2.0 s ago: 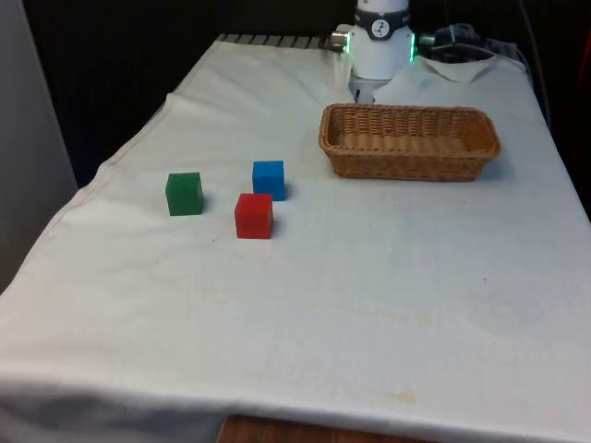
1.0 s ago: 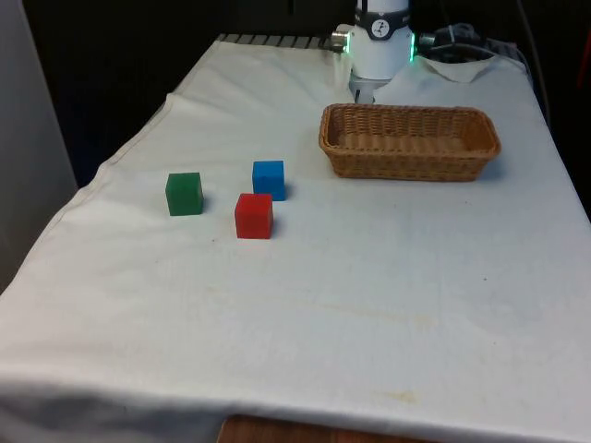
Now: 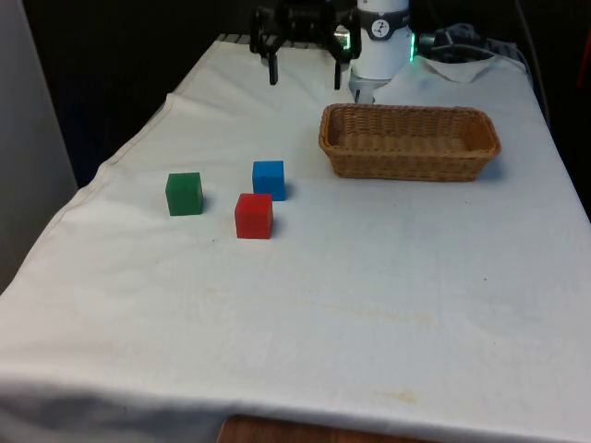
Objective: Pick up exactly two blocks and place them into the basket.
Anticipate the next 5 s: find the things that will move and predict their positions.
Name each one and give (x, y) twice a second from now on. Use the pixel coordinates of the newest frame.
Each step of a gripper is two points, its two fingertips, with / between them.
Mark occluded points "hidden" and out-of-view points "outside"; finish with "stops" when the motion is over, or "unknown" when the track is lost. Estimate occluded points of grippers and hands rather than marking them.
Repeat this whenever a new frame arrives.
blue block: (269, 181) (269, 181) (269, 181) (269, 181) (269, 181) (269, 181) (269, 181) (269, 159) (269, 130) (283, 98) (303, 77)
robot gripper: (273, 84)/(337, 89) (254, 113)/(315, 119) (245, 139)/(304, 144) (235, 162)/(293, 166) (234, 168)/(290, 174) (245, 177)/(288, 182) (252, 182)/(287, 186) (251, 160)/(288, 163) (250, 131)/(288, 134) (264, 99)/(302, 102) (284, 78)/(323, 80)

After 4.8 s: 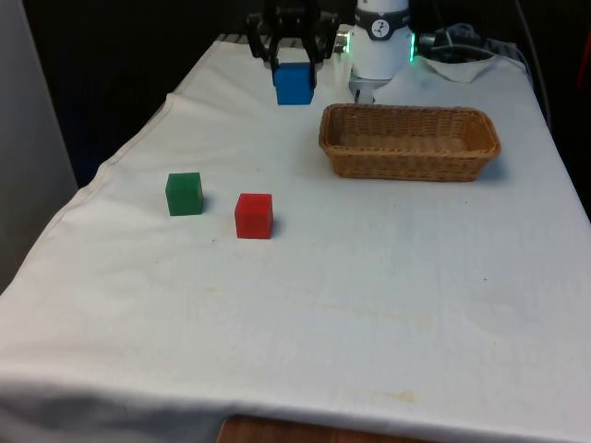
blue block: (294, 84) (318, 66) (355, 63) (389, 80) (423, 97) (428, 112) (433, 127) (438, 138) stops
robot gripper: (275, 85)/(313, 88) (298, 66)/(337, 69) (335, 65)/(374, 67) (369, 82)/(408, 84) (404, 99)/(441, 102) (406, 109)/(450, 111) (409, 119)/(459, 121) (410, 126)/(466, 128) (405, 116)/(462, 118) (392, 90)/(453, 93) (375, 100)/(438, 102)

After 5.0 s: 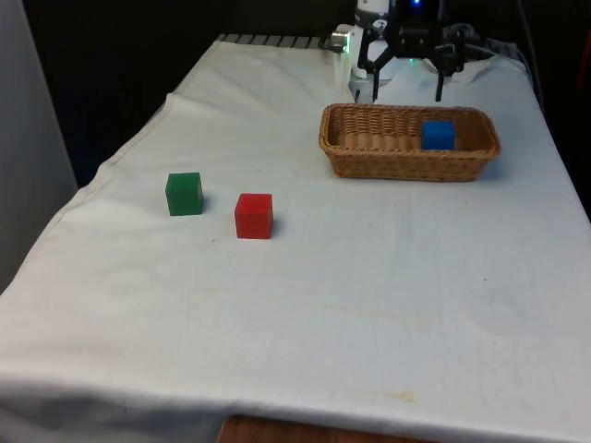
red block: (254, 216) (254, 216) (254, 216) (254, 216) (254, 216) (254, 216) (254, 216) (253, 216) (243, 214) (239, 197) (242, 162)
robot gripper: (375, 100)/(438, 102) (349, 115)/(413, 119) (324, 132)/(389, 137) (303, 142)/(367, 150) (274, 171)/(338, 179) (247, 195)/(310, 204) (223, 209)/(286, 217) (208, 215)/(272, 224) (215, 220)/(259, 227) (215, 204)/(254, 210) (217, 168)/(257, 174)

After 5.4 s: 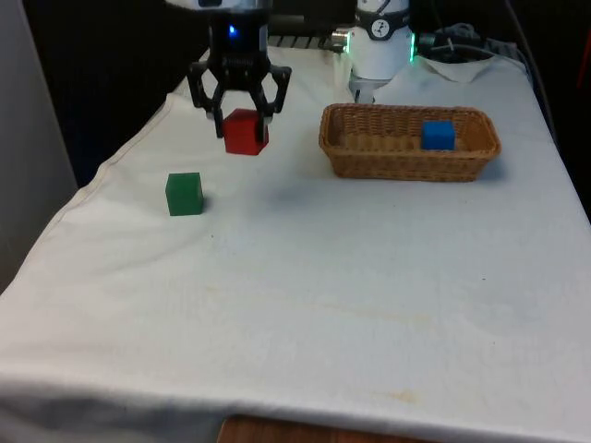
red block: (246, 132) (252, 100) (263, 88) (278, 81) (294, 78) (312, 83) (330, 87) (349, 98) (365, 115) (372, 134) (376, 142)
robot gripper: (220, 138)/(260, 142) (227, 105)/(267, 108) (239, 93)/(278, 96) (254, 86)/(292, 89) (271, 84)/(307, 86) (290, 88)/(325, 90) (308, 91)/(344, 94) (329, 103)/(363, 107) (345, 119)/(379, 126) (348, 131)/(387, 138) (343, 128)/(395, 134)

